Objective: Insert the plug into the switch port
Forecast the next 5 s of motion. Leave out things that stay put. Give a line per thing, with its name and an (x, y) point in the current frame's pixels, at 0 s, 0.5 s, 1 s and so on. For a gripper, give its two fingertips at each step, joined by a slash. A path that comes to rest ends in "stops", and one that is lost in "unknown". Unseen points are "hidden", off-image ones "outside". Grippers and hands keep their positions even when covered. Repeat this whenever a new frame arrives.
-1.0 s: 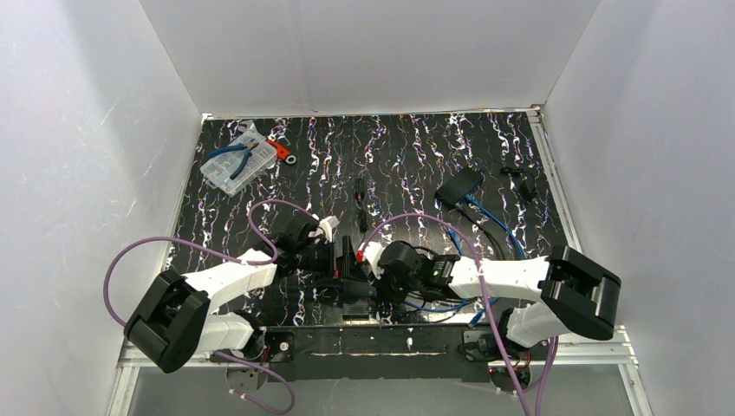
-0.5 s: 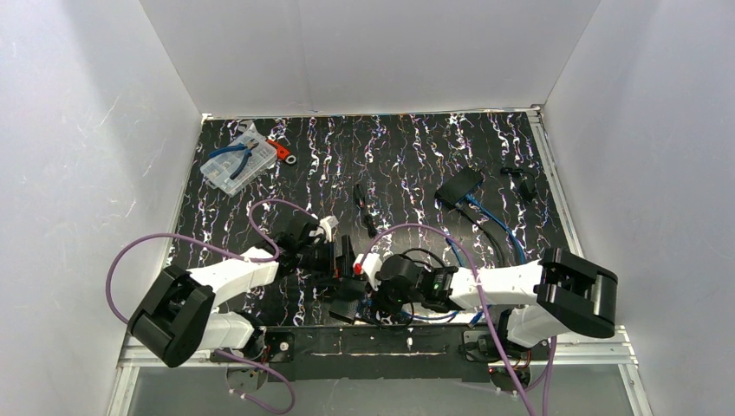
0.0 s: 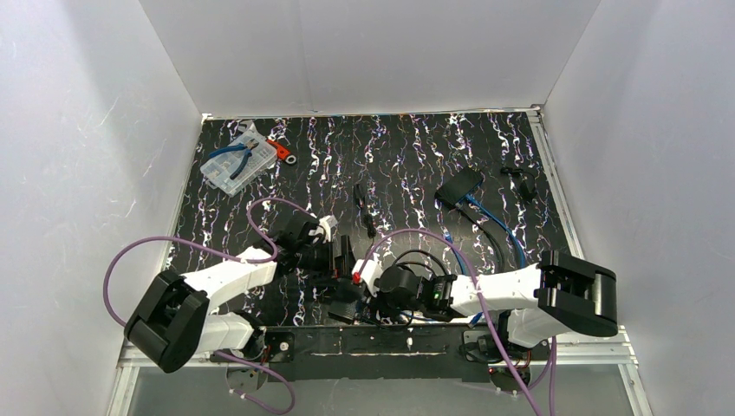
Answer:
robot's left gripper: (342, 284)/(364, 280) (337, 285)/(361, 282) (337, 285)/(361, 282) (337, 285)/(361, 282) (338, 285)/(361, 281) (337, 285)/(361, 281) (335, 288)/(356, 285) (336, 289)/(343, 288) stops

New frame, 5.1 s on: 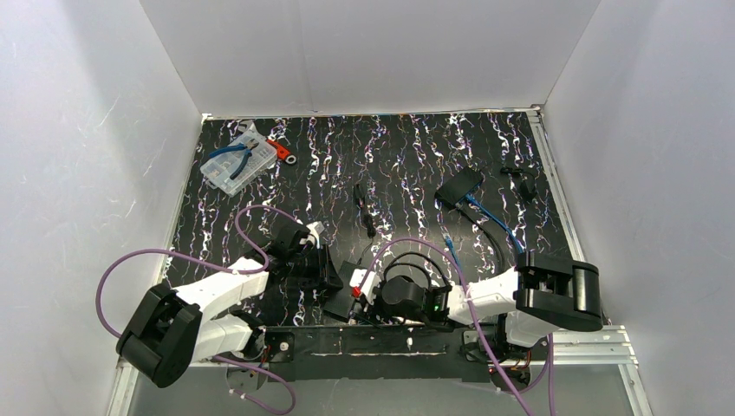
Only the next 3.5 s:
small black network switch: (343, 291) (343, 279) (343, 267) (343, 256) (347, 246) (340, 232) stops
blue ethernet cable with plug: (424, 298) (421, 293) (418, 289) (416, 284) (416, 278) (410, 273) stops
black power adapter: (359, 194) (359, 192) (359, 190) (358, 187) (356, 181) stops
looped black cable: (413, 274) (412, 271) (410, 269) (408, 267) (405, 263) (400, 260) stops
robot's left gripper: (339, 287)/(345, 286) (340, 287)/(346, 286) (337, 284)/(354, 283) (323, 269)/(351, 268) (309, 253)/(339, 254) (307, 256)/(336, 258) (294, 248)/(325, 252) (279, 235)/(312, 243)
robot's right gripper: (362, 297)/(362, 297) (364, 296)/(364, 296) (365, 292)/(365, 292) (368, 285)/(368, 285) (351, 245)/(351, 244) (341, 245)/(351, 234) (353, 219)/(374, 200) (409, 222)/(436, 208)

